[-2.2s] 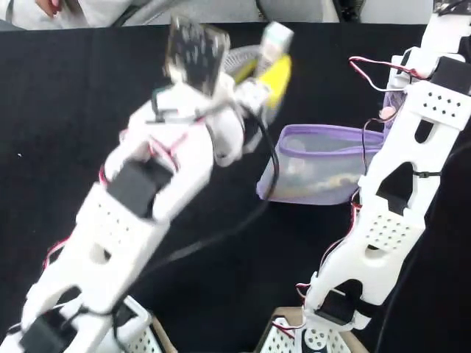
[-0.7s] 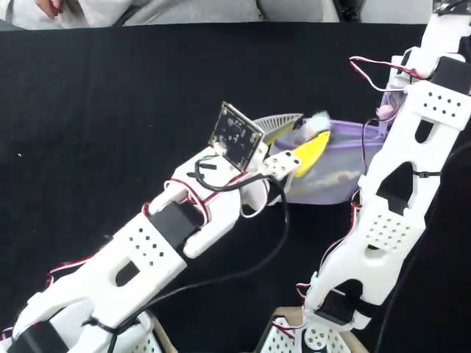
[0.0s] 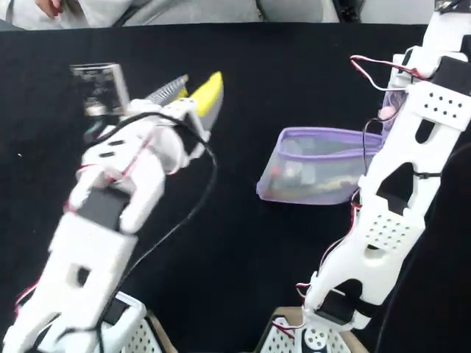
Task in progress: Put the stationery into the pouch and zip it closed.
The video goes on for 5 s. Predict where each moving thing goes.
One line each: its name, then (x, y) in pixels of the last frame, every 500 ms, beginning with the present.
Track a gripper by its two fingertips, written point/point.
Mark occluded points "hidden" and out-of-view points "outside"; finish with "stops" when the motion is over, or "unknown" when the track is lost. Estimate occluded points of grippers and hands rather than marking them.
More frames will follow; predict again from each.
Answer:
translucent purple zipper pouch: (324, 166) (325, 178) (308, 188) (291, 198) (274, 208) (242, 199) (210, 190) (212, 173) (214, 155) (216, 138) (207, 148)
mint and white glue stick: (298, 173) (297, 176) (282, 187) (268, 197) (254, 207) hidden hidden hidden hidden (233, 163) (228, 166)
left gripper: (220, 72)/(188, 76) (261, 126)/(235, 119) (201, 116)/(182, 114) (141, 107)/(128, 108) (81, 97)/(75, 103) (95, 102)/(89, 108) (108, 107)/(102, 114) (136, 114)/(129, 121) (164, 122)/(155, 129) (191, 129)/(181, 136) (193, 104)/(177, 121)
right gripper: (403, 84)/(410, 85) (394, 66)/(402, 65) (332, 53)/(341, 49) (270, 40)/(281, 32) (208, 26)/(220, 15) (177, 25)/(190, 12) (146, 24)/(159, 10) (168, 16)/(180, 6) (190, 8)/(202, 3) (212, 0)/(223, 0) (211, 0)/(223, 0)

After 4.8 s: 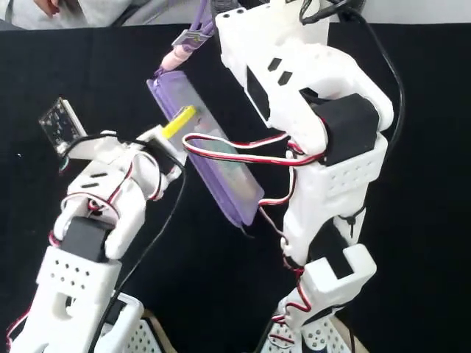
translucent purple zipper pouch: (207, 149) (207, 147) (207, 146) (205, 148) (205, 148) (206, 147) (208, 145) (211, 141) (212, 142) (193, 135) (161, 122)
mint and white glue stick: (228, 166) (228, 165) (228, 165) (227, 165) (227, 165) (228, 164) (229, 161) (232, 154) (230, 153) (210, 147) (176, 136)
left gripper: (194, 107)/(179, 124) (190, 99)/(175, 117) (193, 104)/(178, 120) (174, 108)/(162, 113) (177, 102)/(157, 111) (183, 94)/(159, 107) (180, 87)/(163, 96) (178, 87)/(166, 92) (184, 91)/(173, 94) (174, 87)/(162, 88) (153, 77)/(140, 77)
right gripper: (210, 0)/(222, 0) (213, 0)/(224, 0) (214, 0)/(225, 0) (214, 0)/(225, 0) (214, 0)/(225, 0) (216, 0)/(227, 0) (219, 0)/(230, 0) (220, 0)/(231, 0) (226, 0)/(237, 0) (251, 2)/(262, 0) (289, 5)/(299, 0)

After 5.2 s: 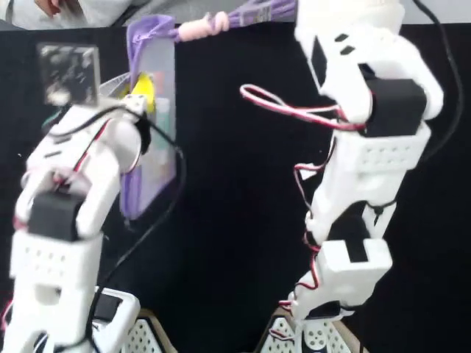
translucent purple zipper pouch: (149, 116) (136, 137) (126, 152) (120, 145) (115, 138) (125, 137) (158, 145) (191, 154) (187, 148) (187, 154) (186, 153)
mint and white glue stick: (163, 132) (145, 161) (130, 184) (126, 184) (122, 183) (132, 180) (164, 172) (195, 163) (188, 160) (191, 165) (190, 165)
left gripper: (145, 73)/(132, 73) (133, 86)/(120, 84) (120, 94)/(107, 91) (102, 82)/(89, 81) (84, 70)/(71, 70) (73, 67)/(56, 70) (75, 77)/(45, 85) (77, 88)/(35, 101) (88, 111)/(78, 120) (91, 118)/(82, 124) (96, 117)/(87, 124)
right gripper: (305, 6)/(314, 0) (302, 7)/(311, 3) (300, 11)/(310, 8) (305, 27)/(314, 25) (309, 44)/(318, 42) (304, 55)/(312, 53) (283, 60)/(291, 58) (263, 64)/(270, 63) (214, 49)/(222, 46) (224, 147)/(233, 144) (252, 82)/(268, 76)

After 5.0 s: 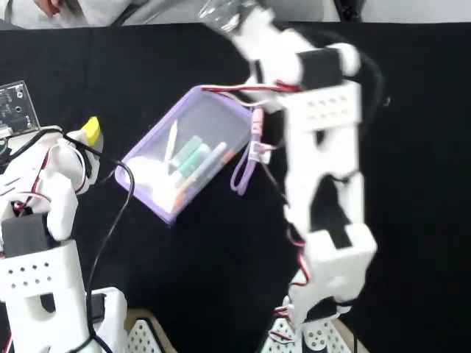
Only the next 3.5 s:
left gripper: (96, 117)/(87, 124) (102, 140)/(94, 145) (109, 164)/(102, 167) (116, 188)/(110, 188) (121, 219)/(115, 219) (125, 227)/(119, 227) stops
right gripper: (252, 82)/(268, 76) (286, 107)/(300, 102) (319, 131)/(331, 129) (353, 155)/(363, 155) (320, 191)/(327, 189) (305, 208)/(311, 206) (306, 217)/(313, 215) (311, 226)/(318, 224)

